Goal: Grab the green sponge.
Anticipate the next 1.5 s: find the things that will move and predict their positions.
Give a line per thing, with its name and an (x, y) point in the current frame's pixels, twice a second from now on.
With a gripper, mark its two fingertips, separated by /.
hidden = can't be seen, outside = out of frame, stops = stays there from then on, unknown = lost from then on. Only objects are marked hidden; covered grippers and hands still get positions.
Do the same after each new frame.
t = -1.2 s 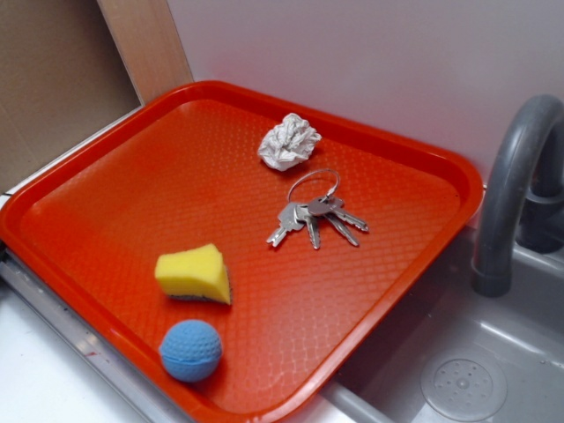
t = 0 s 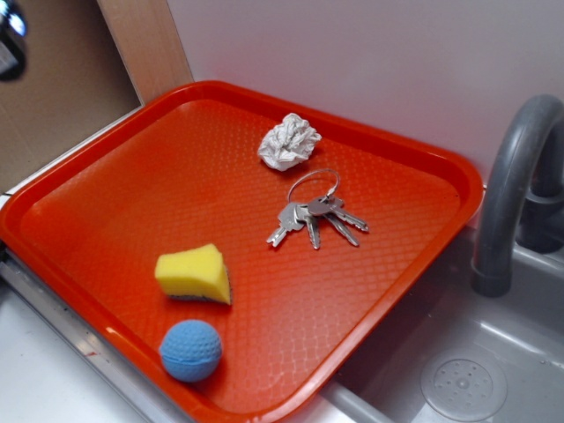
blue dimpled ball: (190, 351) (190, 351) (193, 352) (197, 335)
black robot gripper: outside (144, 259)/(157, 198) (181, 324)/(195, 258) (197, 313)/(206, 258)

